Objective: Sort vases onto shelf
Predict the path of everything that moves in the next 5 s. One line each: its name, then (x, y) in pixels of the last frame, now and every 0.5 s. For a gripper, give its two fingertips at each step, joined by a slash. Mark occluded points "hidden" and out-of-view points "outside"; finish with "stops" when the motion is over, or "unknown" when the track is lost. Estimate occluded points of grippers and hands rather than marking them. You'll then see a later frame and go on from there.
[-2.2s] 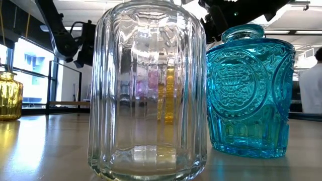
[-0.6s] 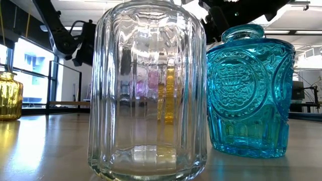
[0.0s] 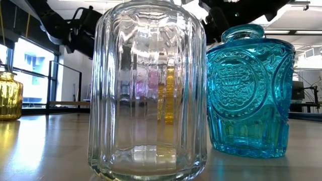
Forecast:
tall clear ribbed vase: (148, 84) (148, 84) (148, 84) (148, 84) (149, 84) (154, 84) (160, 84) (151, 58) (140, 49) (134, 65) (127, 80)
robot's left gripper: (128, 71)/(131, 71) (140, 46)/(140, 46) (111, 43)/(105, 37) (154, 27)/outside (160, 27)/outside (174, 35)/outside (174, 38)/(161, 2) (165, 29)/(160, 14) (120, 33)/(122, 28) (119, 52)/(124, 50) (125, 70)/(129, 69)

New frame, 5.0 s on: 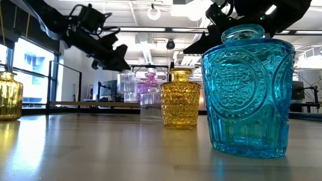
tall clear ribbed vase: (127, 80) (129, 88) stops
short clear ribbed vase: (154, 105) (154, 105) (154, 105) (154, 105) (154, 105) (154, 105) (154, 105) (154, 105) (154, 105) (153, 105) (144, 105)
robot's left gripper: (125, 70)/(129, 69) (128, 78)/(132, 76) (129, 78)/(133, 77) (128, 79)/(133, 77) (128, 77)/(134, 76) (123, 62)/(128, 60) (122, 55)/(122, 55) (116, 58)/(116, 58) stops
robot's right gripper: (183, 52)/(183, 52) (184, 53)/(184, 53) (184, 53)/(184, 53) (184, 53)/(184, 53) (184, 53)/(184, 53) (184, 54)/(184, 54) (178, 51)/(178, 51) (158, 70)/(163, 74) (150, 82)/(157, 84) (152, 89)/(158, 91) (150, 90)/(152, 90)

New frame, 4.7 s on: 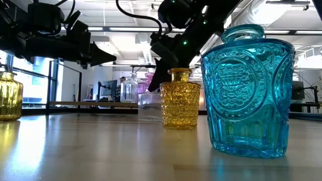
short clear ribbed vase: (152, 105) (137, 105) (136, 105) (135, 105) (134, 105) (130, 96) (123, 79) (115, 80) (122, 87) (124, 89) (126, 90)
robot's left gripper: (116, 59)/(116, 59) (116, 59)/(116, 59) (116, 60)/(116, 60) (116, 60)/(116, 60) (116, 60)/(116, 60) (115, 60)/(115, 60) (108, 53)/(108, 53) stops
robot's right gripper: (151, 91)/(154, 92) (143, 79)/(145, 79) (135, 79)/(140, 81) (131, 93)/(139, 93) (130, 92)/(133, 92) (123, 79)/(127, 80) (119, 63)/(123, 64) (110, 68)/(114, 68) (116, 74)/(120, 74) (120, 78)/(123, 78) (120, 79)/(125, 79)

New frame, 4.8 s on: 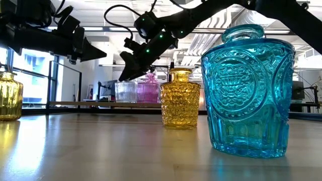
robot's left gripper: (107, 55)/(107, 55) (107, 55)/(107, 55) (107, 55)/(107, 55) (107, 55)/(107, 55) (107, 55)/(107, 55) (107, 55)/(107, 55) (107, 55)/(107, 55) (107, 55)/(107, 55) (109, 50)/(109, 50) (120, 46)/(120, 45) (126, 48)/(126, 48)
robot's right gripper: (121, 79)/(125, 79) (121, 79)/(127, 79) (120, 78)/(127, 78) (120, 73)/(127, 72) (131, 75)/(131, 75) (131, 79)/(131, 79) (131, 79)/(131, 79) (133, 59)/(133, 59) (151, 57)/(151, 57) (195, 57)/(195, 57) (194, 76)/(200, 77)

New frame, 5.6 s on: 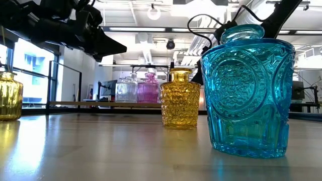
tapered yellow ribbed vase: hidden hidden hidden hidden hidden hidden hidden (172, 62) (155, 73) (134, 87) (122, 97)
robot's left gripper: (127, 50)/(127, 50) (127, 51)/(127, 51) (127, 55)/(127, 55) (127, 54)/(127, 53) (127, 54)/(127, 54) (127, 55)/(127, 55) (128, 52)/(128, 52) (124, 53)/(124, 53) (114, 46)/(114, 46) (112, 47)/(112, 47) (112, 48)/(112, 48)
robot's right gripper: (189, 83)/(196, 84) (185, 84)/(191, 85) (183, 83)/(189, 84) (183, 82)/(189, 84) (177, 88)/(183, 89) (178, 89)/(181, 89) (186, 77)/(189, 77) (176, 46)/(178, 49) (123, 46)/(126, 49) (111, 74)/(115, 75) (114, 78)/(118, 79)

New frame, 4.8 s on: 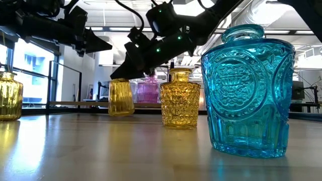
tapered yellow ribbed vase: (121, 96) (124, 98) (124, 98) (124, 98) (124, 98) (124, 98) (124, 98) (121, 93) (113, 81) (106, 69) (101, 61)
robot's left gripper: (112, 47)/(112, 47) (112, 48)/(112, 48) (112, 49)/(112, 49) (113, 71)/(113, 70) (118, 77)/(118, 71) (121, 81)/(123, 77) (128, 81)/(130, 77) (129, 81)/(130, 79) (121, 58)/(123, 54) (108, 37)/(112, 35) (109, 57)/(114, 56)
robot's right gripper: (113, 76)/(116, 77) (114, 78)/(120, 80) (118, 51)/(123, 54) (159, 49)/(160, 49) (174, 40)/(174, 40) (174, 41)/(174, 41) (174, 42)/(174, 42) (174, 42)/(174, 42) stops

